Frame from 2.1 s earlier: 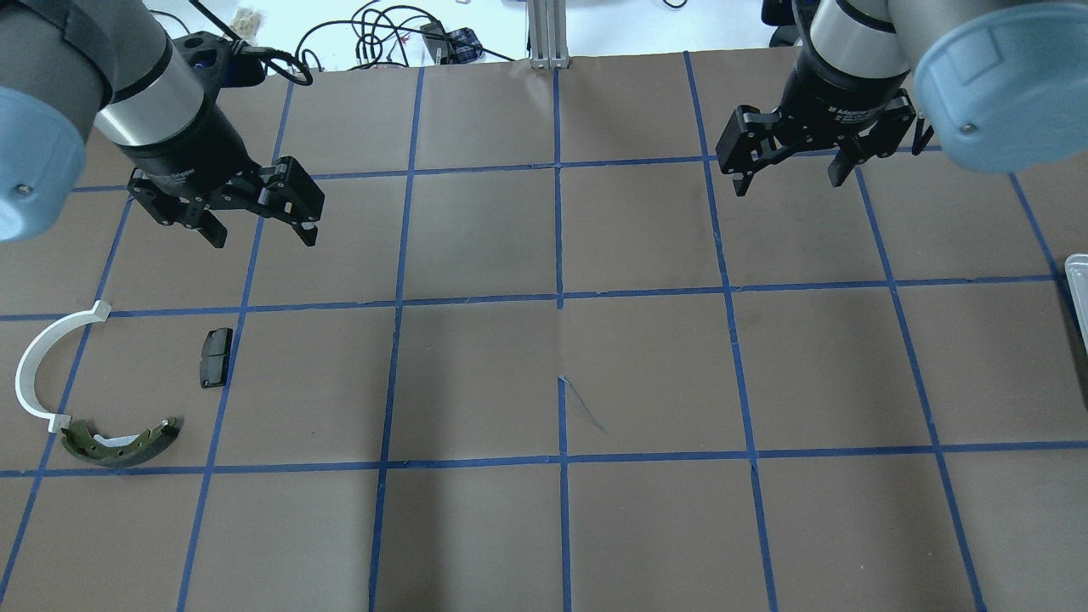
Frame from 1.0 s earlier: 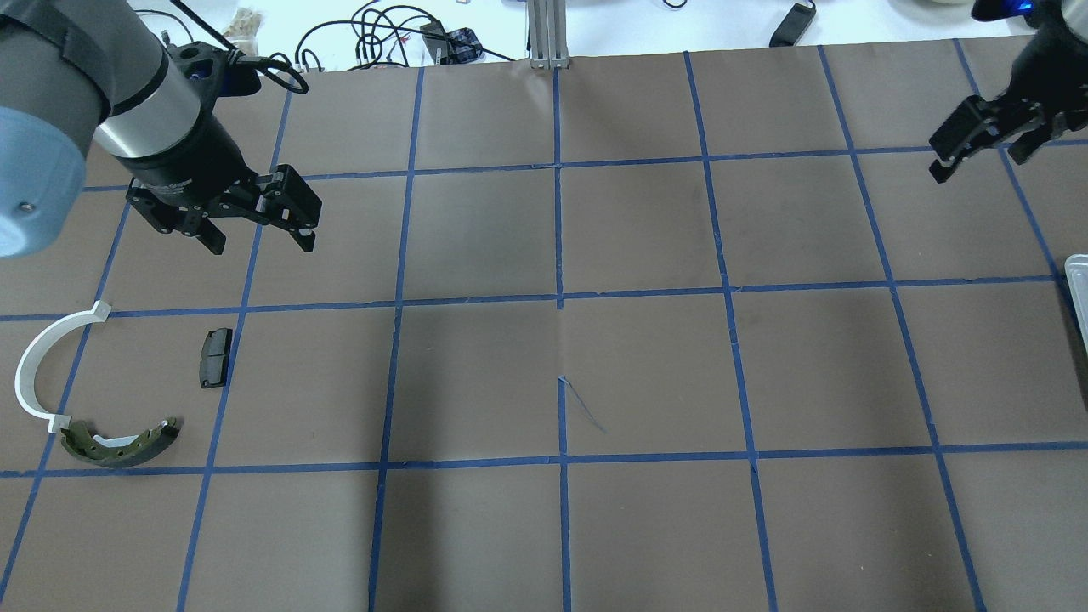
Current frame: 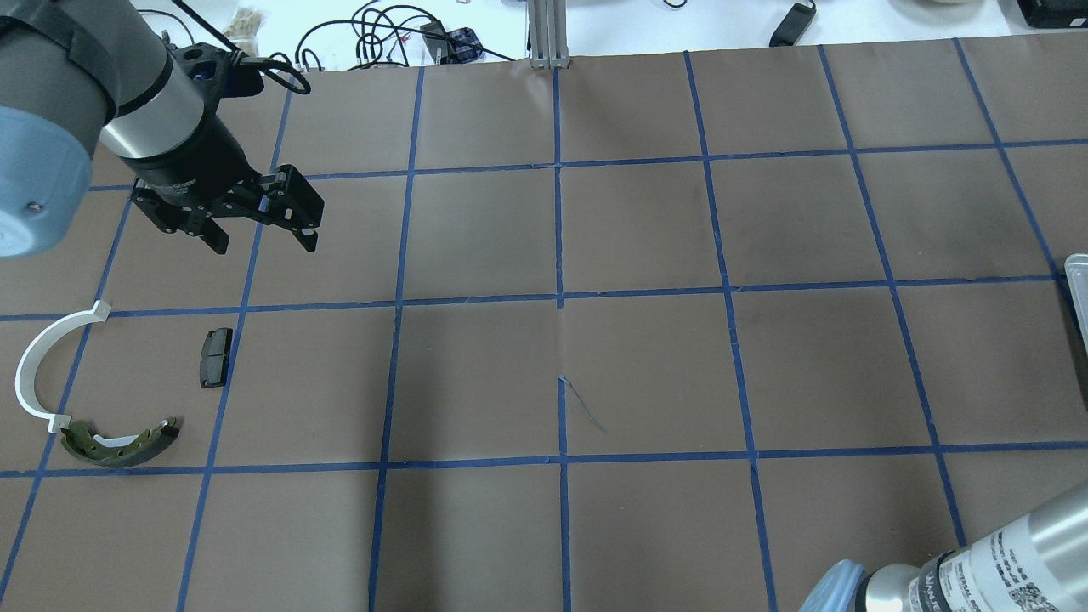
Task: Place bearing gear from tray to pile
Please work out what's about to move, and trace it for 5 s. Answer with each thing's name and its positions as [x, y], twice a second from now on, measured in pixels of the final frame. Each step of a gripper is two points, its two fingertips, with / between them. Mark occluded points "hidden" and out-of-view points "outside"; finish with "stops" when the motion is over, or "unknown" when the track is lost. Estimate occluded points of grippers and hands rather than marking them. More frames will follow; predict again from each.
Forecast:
robot's right gripper: outside outside outside outside outside outside outside [950, 281]/[963, 275] [760, 291]/[776, 287] [605, 343]/[622, 342] [545, 355]/[562, 358]

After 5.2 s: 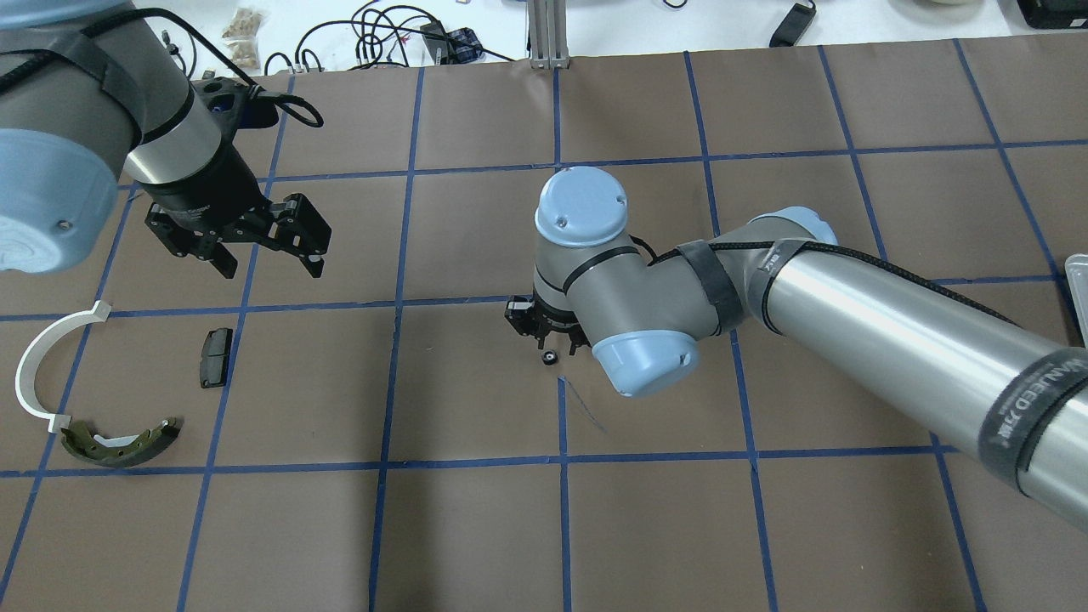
small black bearing gear: [549, 357] [520, 369] [519, 377] [519, 377] [519, 377] [519, 377] [519, 377] [519, 377] [468, 337] [348, 298] [204, 322]
small black bearing gear: hidden hidden hidden hidden hidden hidden hidden hidden [989, 245] [882, 246] [673, 295]
robot's left gripper: [239, 272]/[318, 271] [251, 285]/[328, 284] [321, 303]/[395, 302] [413, 315]/[481, 320] [472, 331]/[534, 343] [485, 360]/[536, 373] [495, 371]/[533, 381] [505, 375]/[525, 381] [482, 350]/[497, 355] [348, 289]/[363, 291] [196, 324]/[211, 323]
robot's right gripper: [548, 343]/[571, 347] [659, 257]/[728, 260] [880, 223]/[952, 214] [1063, 242]/outside outside outside outside outside outside [884, 235]/[898, 230] [661, 294]/[677, 293]

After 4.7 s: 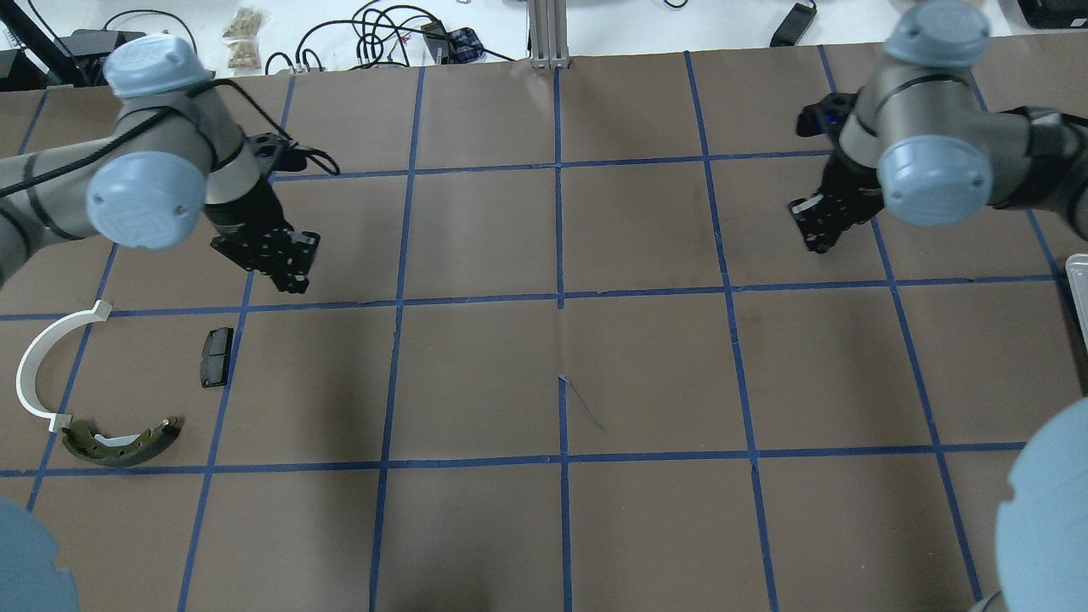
small black bearing gear: [292, 287] [181, 332] [153, 351] [154, 357] [154, 363] [155, 369] [155, 369] [155, 369] hidden hidden hidden
small black bearing gear: [818, 247] [627, 312] [529, 352] stops
robot's left gripper: [291, 289]/[307, 291] [170, 338]/[185, 338] [149, 352]/[164, 352] [143, 363]/[157, 362] [137, 362]/[168, 360] [183, 318]/[237, 319] [294, 291]/[354, 293] [409, 299]/[471, 308] [467, 326]/[526, 336] [486, 337]/[543, 350] [502, 349]/[542, 358]
robot's right gripper: [813, 244]/[829, 241] [604, 315]/[620, 315] [522, 348]/[538, 350] [548, 280]/[594, 286] [680, 165]/[754, 164] [787, 129]/[880, 120] [754, 170]/[848, 168] [739, 187]/[825, 178] [743, 180]/[830, 172] [747, 173]/[835, 165] [742, 188]/[829, 183]

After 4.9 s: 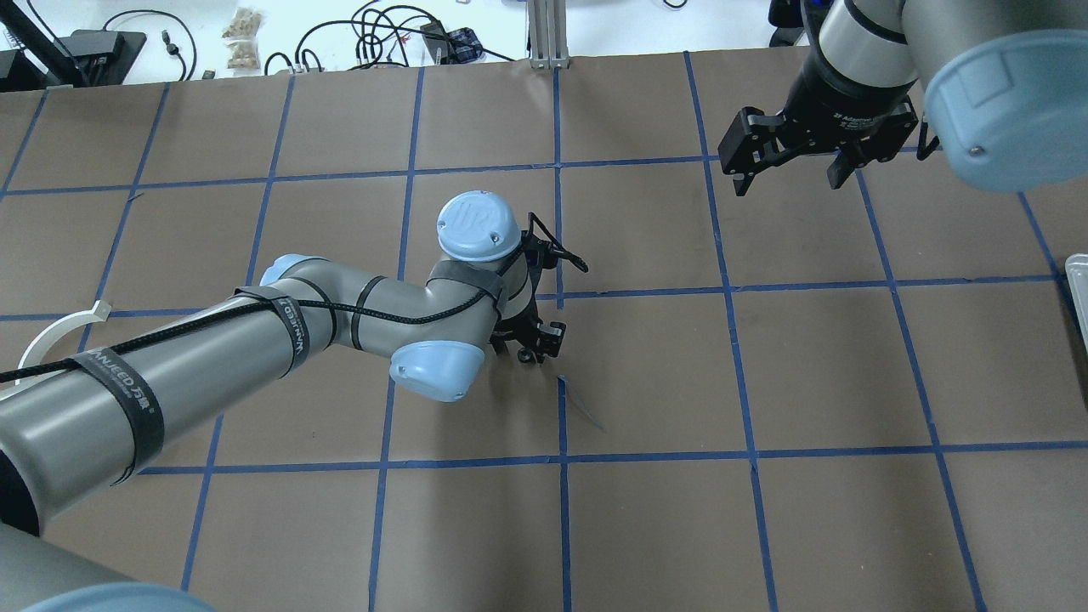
small black bearing gear: [525, 355] [525, 355] [484, 335] [352, 321] [235, 313] [193, 332] [151, 351] [129, 363] [134, 370] stops
robot's left gripper: [499, 347]/[544, 358] [515, 351]/[531, 355] [479, 329]/[494, 332] [361, 291]/[376, 294] [214, 315]/[229, 316] [123, 346]/[137, 346] [121, 359]/[135, 359] [125, 364]/[139, 364] [116, 364]/[148, 364] [98, 330]/[153, 330] [159, 271]/[221, 274]
robot's right gripper: [742, 187]/[829, 181] [741, 186]/[830, 187] [740, 195]/[829, 195] stops

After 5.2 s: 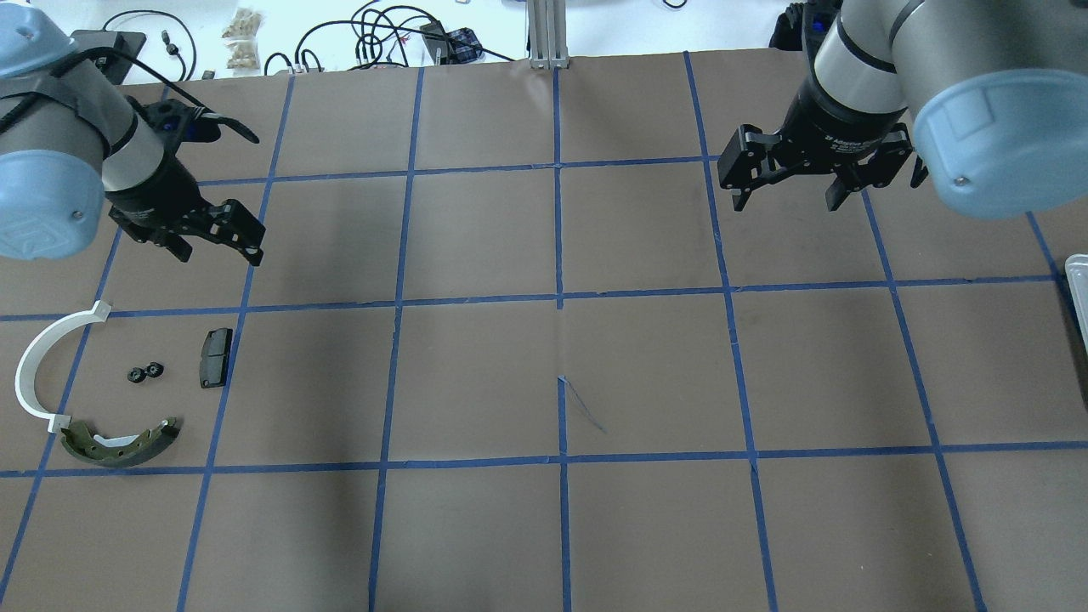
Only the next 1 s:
robot's left gripper: [193, 257]/[258, 261] [258, 252]/[330, 259] [293, 261]/[370, 268]

